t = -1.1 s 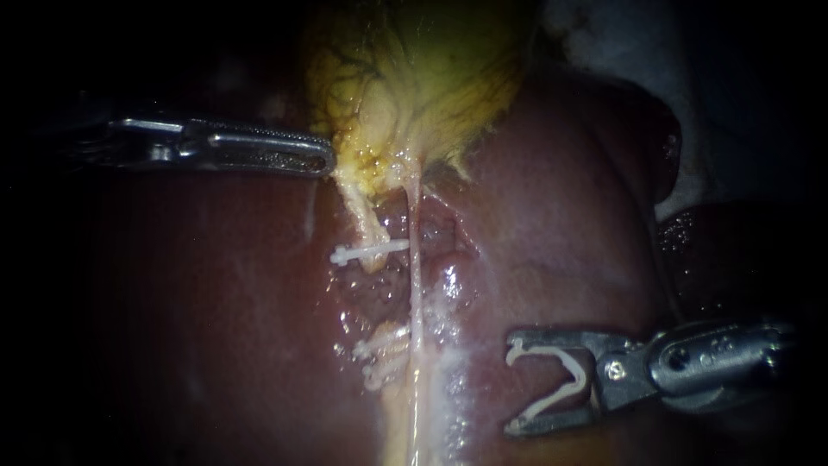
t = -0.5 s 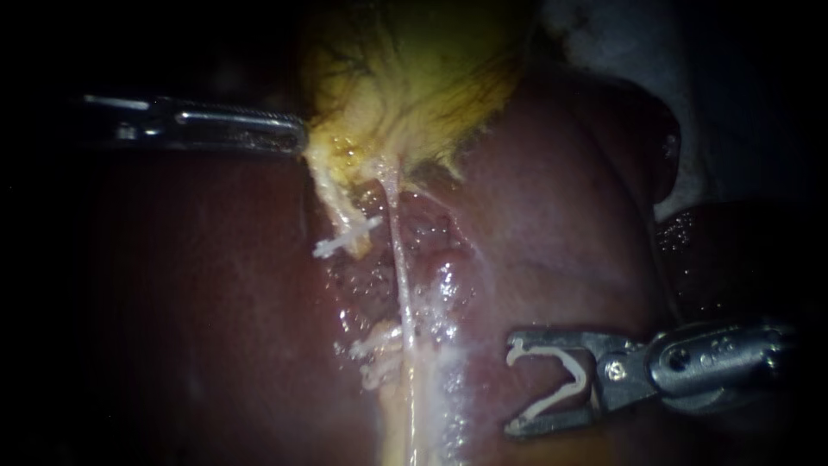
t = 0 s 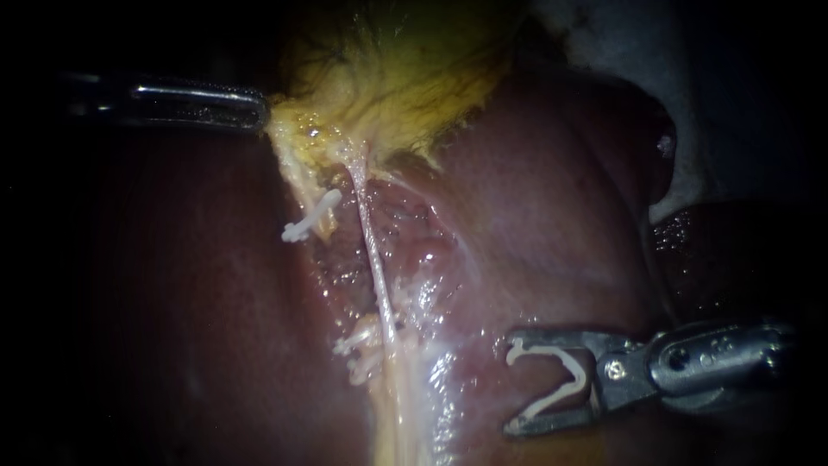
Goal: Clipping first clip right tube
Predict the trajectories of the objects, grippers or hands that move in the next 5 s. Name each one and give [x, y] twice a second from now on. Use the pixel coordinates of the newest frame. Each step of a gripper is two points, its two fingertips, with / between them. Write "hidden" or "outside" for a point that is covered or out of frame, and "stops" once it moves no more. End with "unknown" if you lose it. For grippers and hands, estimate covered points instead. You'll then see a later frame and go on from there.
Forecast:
white surgical clip: [547, 386] [534, 376] [506, 368] [477, 355] [454, 335] [431, 316] [405, 310] [389, 323] [384, 339] [380, 347] [375, 356]
right gripper: [508, 337]/[506, 431] [494, 331]/[499, 422] [465, 330]/[479, 416] [437, 321]/[449, 403] [416, 305]/[425, 383] [395, 289]/[401, 364] [370, 288]/[374, 358] [352, 308]/[363, 371] [343, 329]/[363, 389] [337, 341]/[358, 393] [333, 361]/[349, 391]

